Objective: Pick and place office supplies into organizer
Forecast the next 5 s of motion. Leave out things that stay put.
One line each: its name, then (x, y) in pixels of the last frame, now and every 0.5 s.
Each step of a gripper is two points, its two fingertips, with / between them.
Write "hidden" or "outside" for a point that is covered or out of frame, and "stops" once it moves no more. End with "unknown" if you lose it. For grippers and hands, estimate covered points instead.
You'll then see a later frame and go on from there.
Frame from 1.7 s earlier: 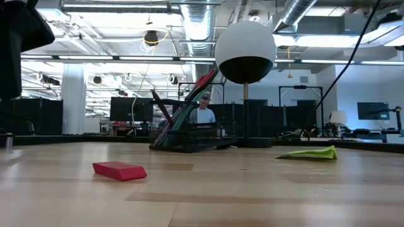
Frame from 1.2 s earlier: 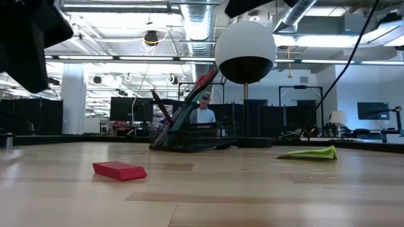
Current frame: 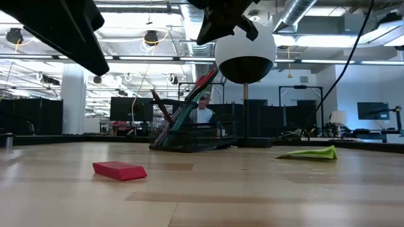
robot's left gripper: (104, 73)/(77, 50) (97, 92)/(73, 71) outside outside outside outside outside outside outside (4, 168)/outside outside
robot's right gripper: (197, 43)/(197, 43) (193, 37)/(193, 37) (222, 33)/(222, 33) (230, 17)/(230, 17) (227, 20)/(227, 20) (227, 20)/(227, 20) (226, 22)/(226, 22) (225, 24)/(225, 24) (225, 23)/(225, 23) (228, 22)/(228, 22) (229, 22)/(229, 22)

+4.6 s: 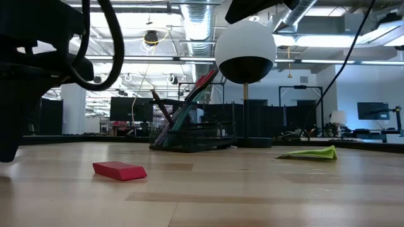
black binder clip: hidden hidden hidden hidden hidden hidden (1, 163) (105, 119) (178, 102) (192, 108) hidden
robot's left gripper: (0, 168)/outside (6, 154)/outside outside outside outside outside outside (74, 120)/(68, 123) (188, 108)/(188, 110) (187, 112)/(187, 115) (186, 109)/(186, 114)
robot's right gripper: (228, 22)/(228, 22) (229, 22)/(229, 22) (229, 23)/(229, 23) (229, 23)/(229, 23) (229, 23)/(229, 23) (229, 23)/(229, 23) (229, 23)/(229, 23) (253, 26)/(253, 26) (298, 17)/(298, 17) (315, 10)/(315, 10) (314, 10)/(314, 10)

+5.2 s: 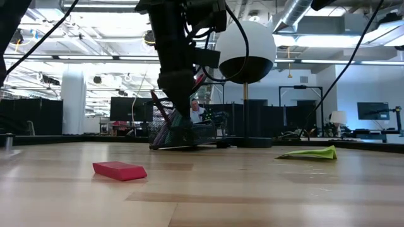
black mesh desk organizer with pens: (187, 127) (175, 127) (167, 129) stops
robot's left gripper: (188, 114)/(187, 118) (166, 111)/(165, 114) (135, 105)/(134, 107) (126, 69)/(127, 71) (119, 24)/(121, 24) (109, 40)/(111, 41) (127, 6)/(126, 5) outside (127, 3)/(125, 2) outside (106, 6)/(102, 5)
robot's right gripper: (314, 10)/(314, 10) (315, 7)/(315, 7) (315, 14)/(315, 14) (289, 61)/(289, 61) (260, 86)/(260, 86) (252, 99)/(252, 99) (234, 107)/(234, 107) (237, 109)/(237, 109) (240, 112)/(240, 112) (241, 113)/(238, 111) (233, 148)/(230, 140)

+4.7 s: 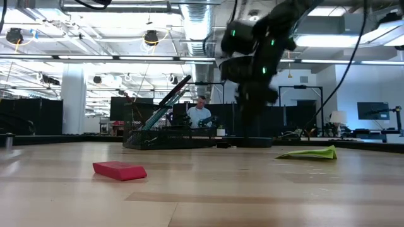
robot's left gripper: outside (106, 6)/(102, 5) (103, 10)/(99, 8) (98, 17)/(94, 15) (96, 21)/(92, 19) (92, 26)/(88, 24) (91, 28)/(87, 26) stops
robot's right gripper: (237, 128)/(234, 125) (234, 146)/(229, 137) (230, 141)/(219, 134) (219, 140)/(209, 134) (214, 128)/(204, 121) (230, 131)/(220, 126) (232, 148)/(220, 143) (228, 149)/(215, 145) (227, 149)/(215, 145) (227, 148)/(213, 144) (231, 148)/(216, 145)

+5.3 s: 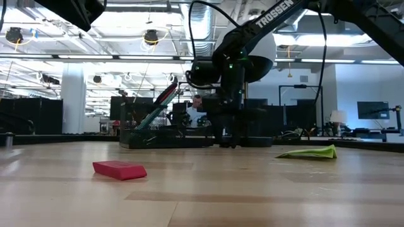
black binder clip: (225, 145) (229, 145) (230, 145) (231, 145) (234, 147) stops
robot's right gripper: (231, 148)/(217, 144) (231, 147)/(219, 142) (232, 146)/(220, 142) (228, 145)/(224, 143) (237, 147)/(232, 145) (243, 145)/(236, 143) (237, 134)/(231, 130) (228, 134)/(223, 130) (245, 135)/(241, 132) (234, 139)/(229, 133) (251, 143)/(232, 135)

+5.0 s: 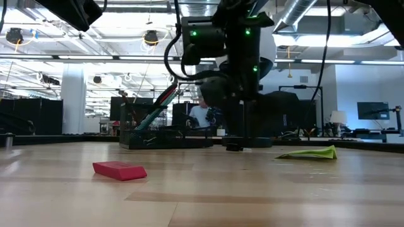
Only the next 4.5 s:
robot's right gripper: (251, 143)/(232, 135) (237, 133)/(219, 130) (237, 134)/(220, 132) (237, 141)/(221, 138) (236, 143)/(221, 140) (238, 153)/(222, 150) (239, 152)/(223, 150) (240, 152)/(227, 150) stops

